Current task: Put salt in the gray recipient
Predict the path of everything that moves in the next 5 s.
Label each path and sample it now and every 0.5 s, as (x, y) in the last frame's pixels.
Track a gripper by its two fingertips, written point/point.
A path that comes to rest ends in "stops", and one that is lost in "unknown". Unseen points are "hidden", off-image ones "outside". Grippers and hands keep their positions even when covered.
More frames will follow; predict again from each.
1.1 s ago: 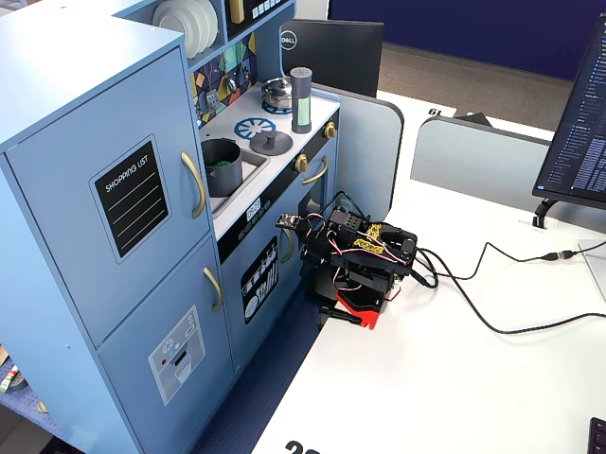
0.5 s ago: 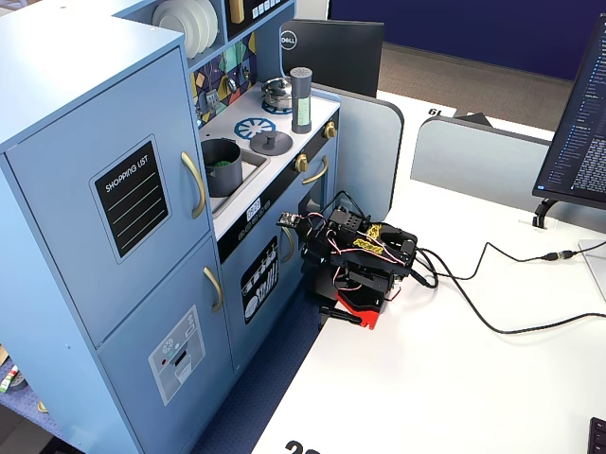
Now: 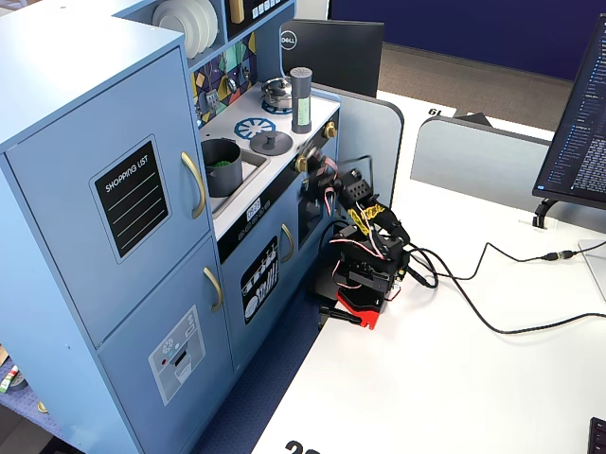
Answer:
gray salt shaker: (301, 100) (301, 100) (301, 100) (301, 100) (290, 99) (264, 95) (225, 102) (208, 115) (207, 114) (205, 113) (217, 101)
black robot gripper: (300, 196)/(305, 195) (287, 126)/(303, 125) (283, 113)/(312, 109) (280, 103)/(308, 99) (270, 94)/(294, 94) (251, 80)/(268, 92) (222, 82)/(222, 112) (205, 100)/(201, 128) (205, 100)/(199, 128) (205, 100)/(197, 128) (212, 86)/(213, 111)

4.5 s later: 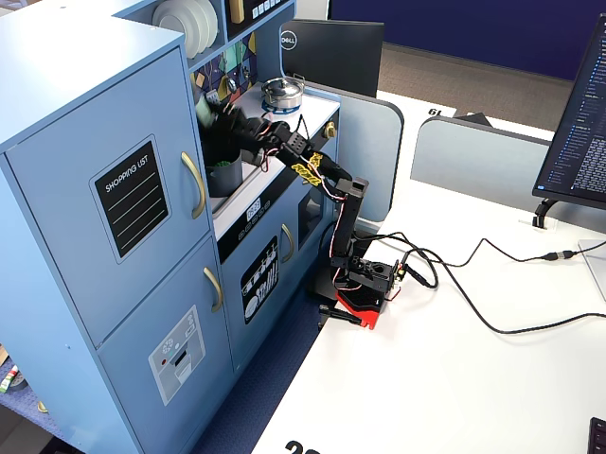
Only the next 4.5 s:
gray salt shaker: (205, 113) (217, 101) (236, 92) (292, 92) (304, 97) stops
black robot gripper: (205, 100)/(197, 128) (212, 86)/(213, 111) (228, 77)/(237, 96) (276, 86)/(297, 87) (287, 92)/(309, 90) (290, 114)/(308, 113) (293, 139)/(307, 139) (296, 165)/(305, 166) (299, 232)/(305, 231) (301, 272)/(305, 270)

